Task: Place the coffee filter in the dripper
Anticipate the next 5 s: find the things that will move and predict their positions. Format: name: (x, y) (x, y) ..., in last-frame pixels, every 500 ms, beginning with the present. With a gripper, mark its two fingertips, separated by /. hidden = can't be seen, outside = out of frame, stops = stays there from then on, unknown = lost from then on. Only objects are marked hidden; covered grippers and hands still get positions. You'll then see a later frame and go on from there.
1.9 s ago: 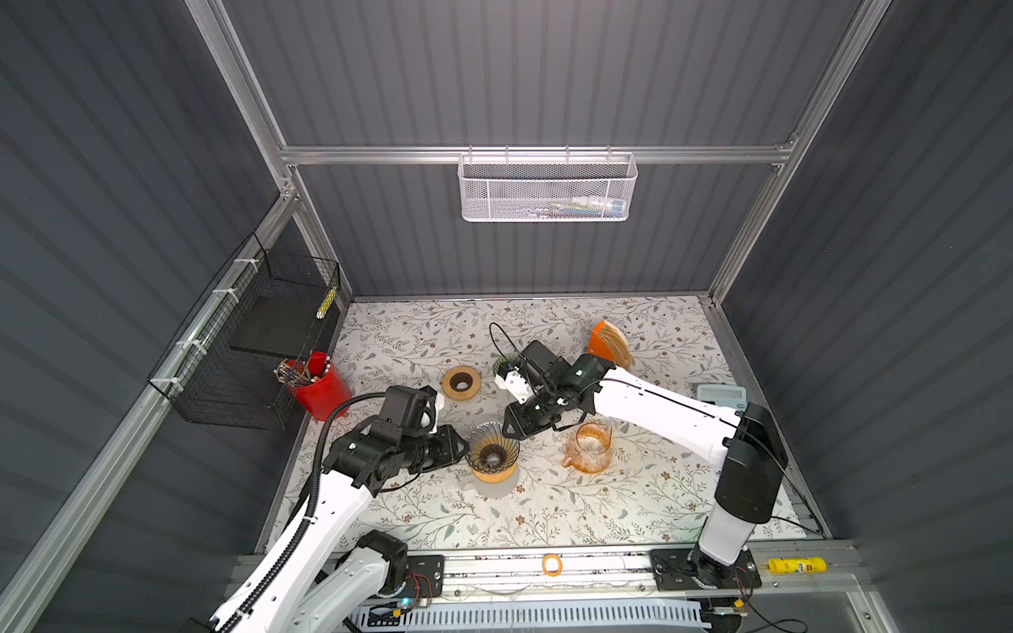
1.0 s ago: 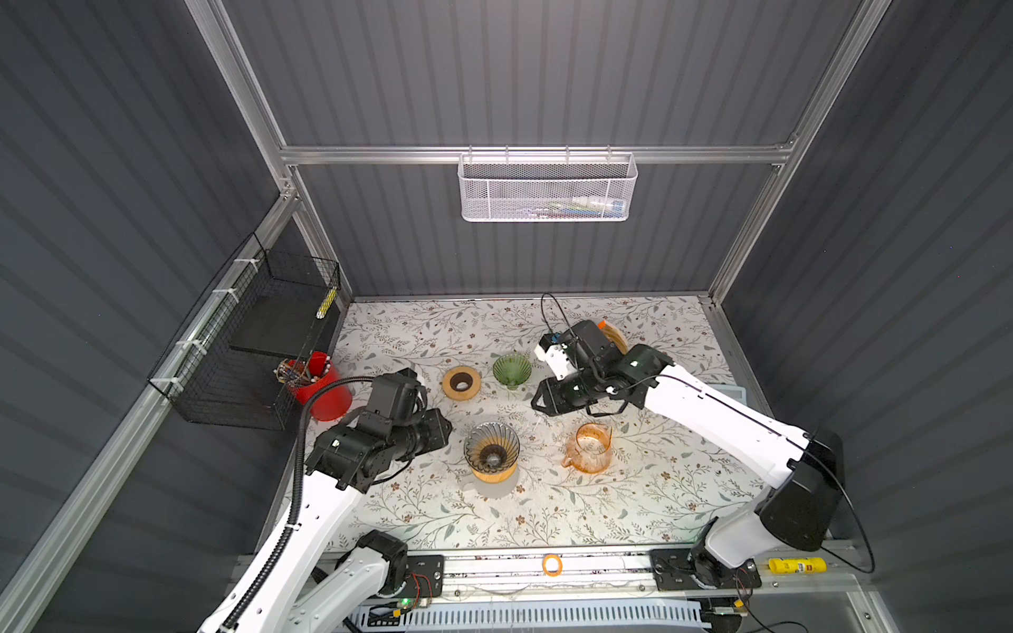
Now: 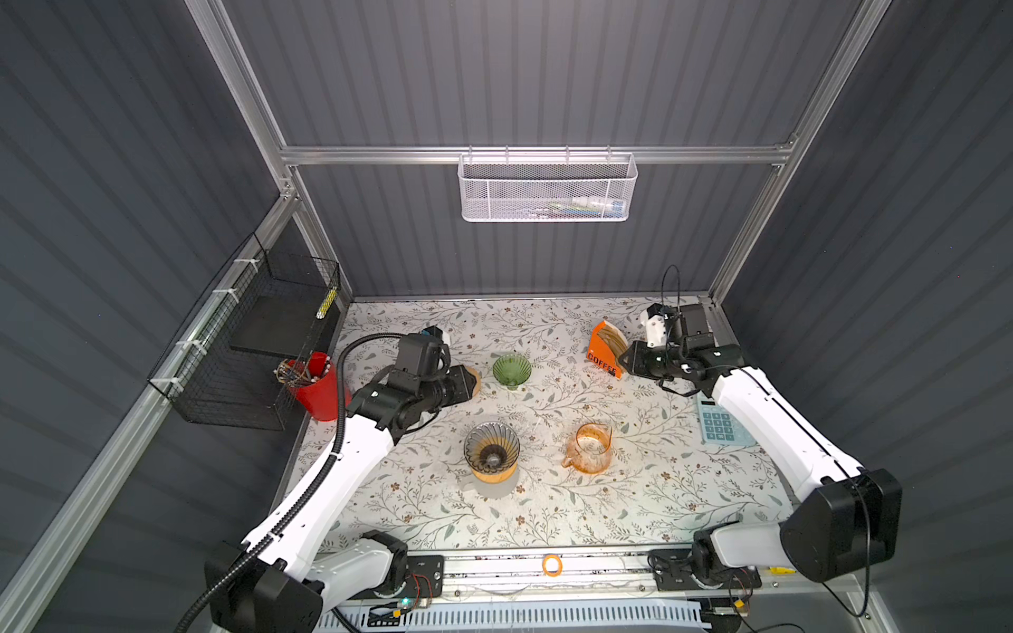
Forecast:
robot's right gripper: (619, 360)/(626, 362) (624, 355)/(629, 357) (617, 350)/(622, 352) (606, 338)/(611, 339) stops

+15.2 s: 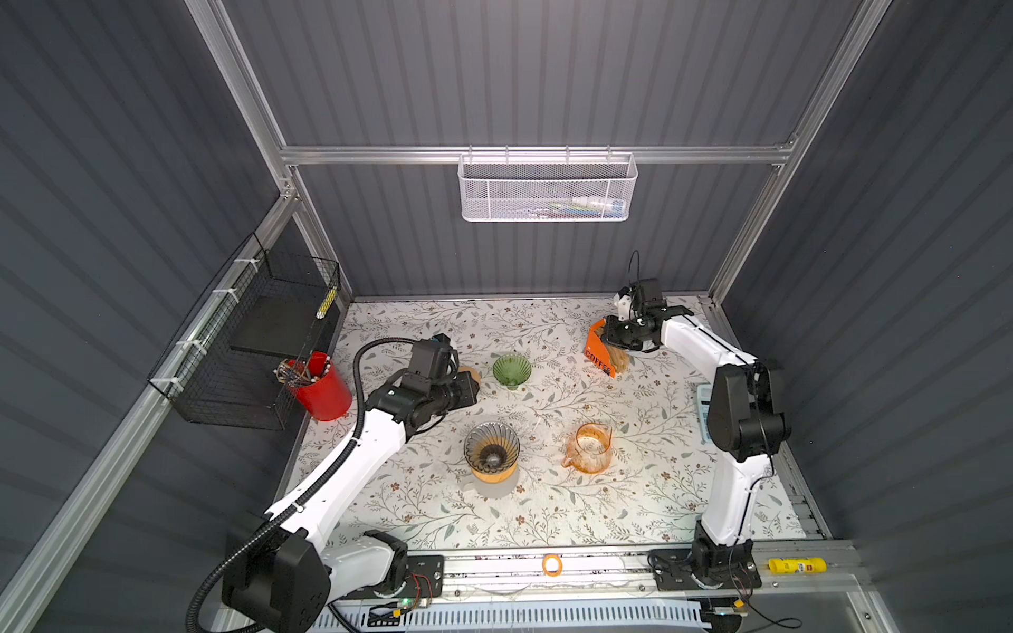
robot's right gripper: (600, 339)/(601, 339) (606, 341)/(607, 341) (607, 351)/(613, 353) (610, 357)/(615, 358) (610, 358)/(613, 358) (608, 357)/(613, 358) stops

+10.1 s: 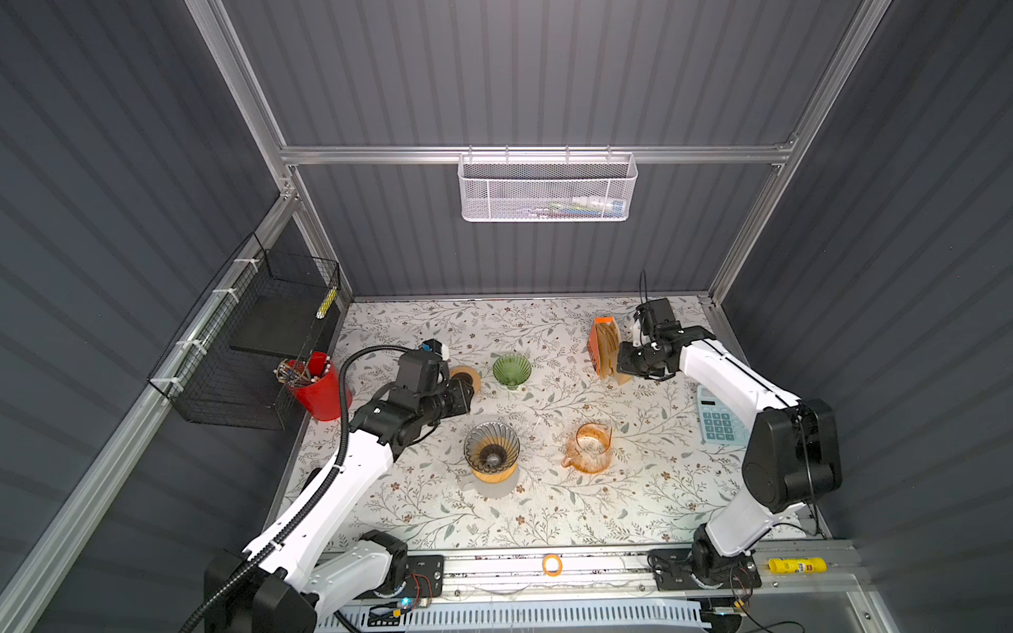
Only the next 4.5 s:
brown paper coffee filter: (614, 354) (603, 363) (592, 372) (552, 401) (512, 432) (499, 443) (495, 451) (492, 446) stops
robot's left gripper: (462, 390)/(472, 388) (461, 389)/(472, 387) (445, 394)/(456, 392) (429, 409)/(441, 406) (419, 421)/(431, 417) (419, 424)/(432, 420) (424, 422)/(437, 419) (440, 425)/(452, 423) (458, 427)/(467, 427) (478, 431)/(484, 430)
robot's right gripper: (622, 367)/(622, 367) (627, 365)/(628, 365) (603, 373)/(604, 373) (556, 405)/(556, 404) (517, 447)/(517, 447) (506, 451)/(507, 450) (498, 456)/(502, 451) (490, 440)/(499, 433) (504, 428)/(510, 424) (500, 433)/(503, 431)

